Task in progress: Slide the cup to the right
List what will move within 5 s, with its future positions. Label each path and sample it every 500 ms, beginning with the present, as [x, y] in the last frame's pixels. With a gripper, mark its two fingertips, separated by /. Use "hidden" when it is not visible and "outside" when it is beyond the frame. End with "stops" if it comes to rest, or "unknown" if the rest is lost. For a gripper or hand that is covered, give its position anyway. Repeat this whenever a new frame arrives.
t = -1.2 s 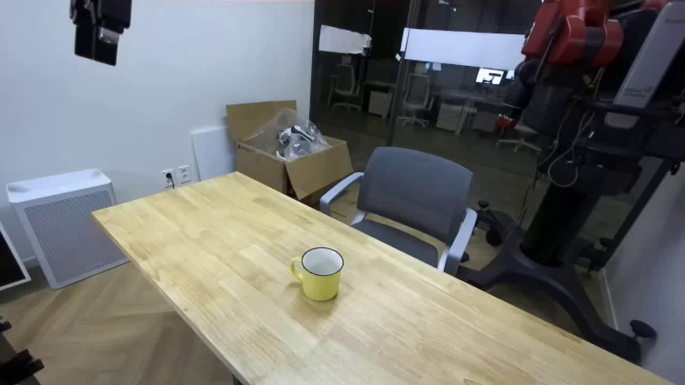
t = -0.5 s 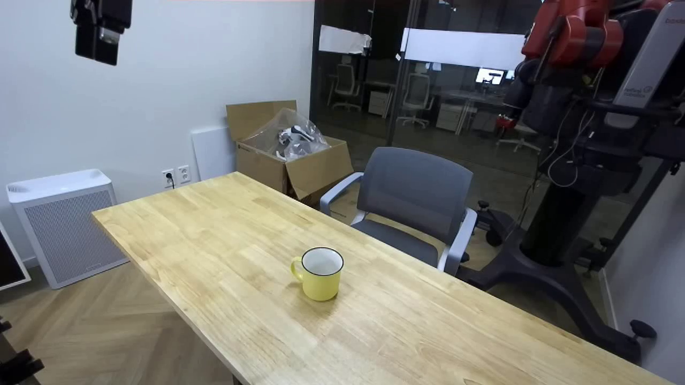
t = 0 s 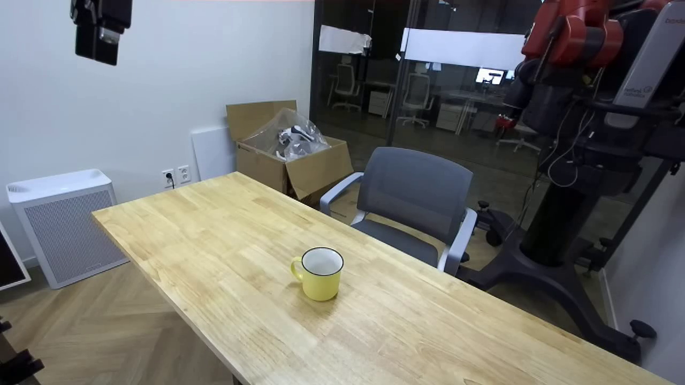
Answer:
black robot gripper: [85, 55]/[106, 62] [85, 55]/[106, 62] [107, 61]/[128, 69] [216, 98]/[235, 111] [274, 156]/[289, 176] [286, 173]/[298, 195] [300, 193]/[312, 216] [321, 221]/[333, 246] [320, 242]/[334, 266] [316, 262]/[330, 286] [321, 272]/[329, 289]

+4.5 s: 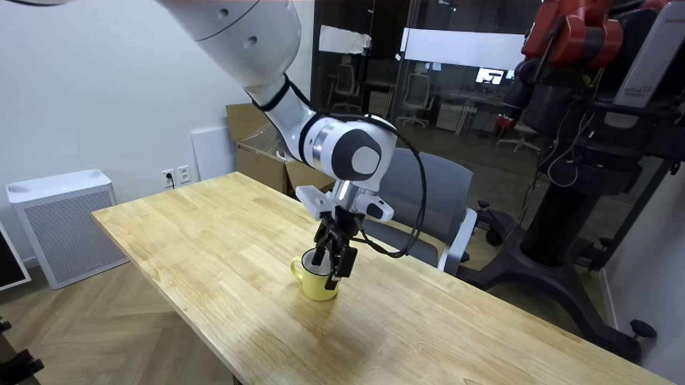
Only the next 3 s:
yellow mug: [319, 274] [319, 274] [318, 272] [318, 271] [327, 274] [348, 285] [370, 298]
black robot gripper: [316, 263]/[330, 288] [322, 273]/[329, 289] [325, 274]/[329, 282] [326, 273]/[329, 278] [336, 276]/[337, 280] [356, 288]/[357, 292] [378, 304]/[379, 308]

